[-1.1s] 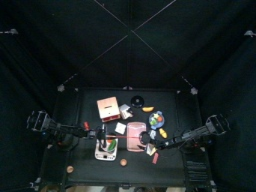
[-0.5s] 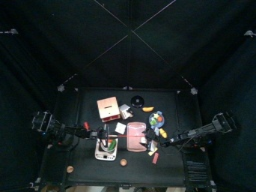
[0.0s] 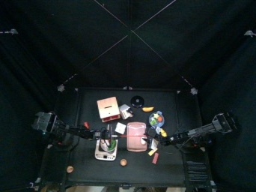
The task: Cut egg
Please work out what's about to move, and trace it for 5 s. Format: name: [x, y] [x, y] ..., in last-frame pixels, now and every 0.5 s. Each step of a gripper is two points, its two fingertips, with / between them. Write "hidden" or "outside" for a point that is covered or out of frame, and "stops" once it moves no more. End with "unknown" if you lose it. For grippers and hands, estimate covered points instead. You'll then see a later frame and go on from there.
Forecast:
red toy knife: [129, 136] [133, 136] [137, 136] [139, 137] stops
left gripper: [120, 135]/[120, 137] [124, 134]/[124, 137] [129, 135]/[129, 137] [132, 136]/[132, 138] [134, 137]/[134, 139] [134, 137]/[134, 139] stops
right gripper: [142, 138]/[144, 134] [145, 137]/[146, 136] [148, 138]/[148, 136] [148, 138]/[148, 137] [147, 139]/[148, 137] [147, 139]/[148, 138] stops

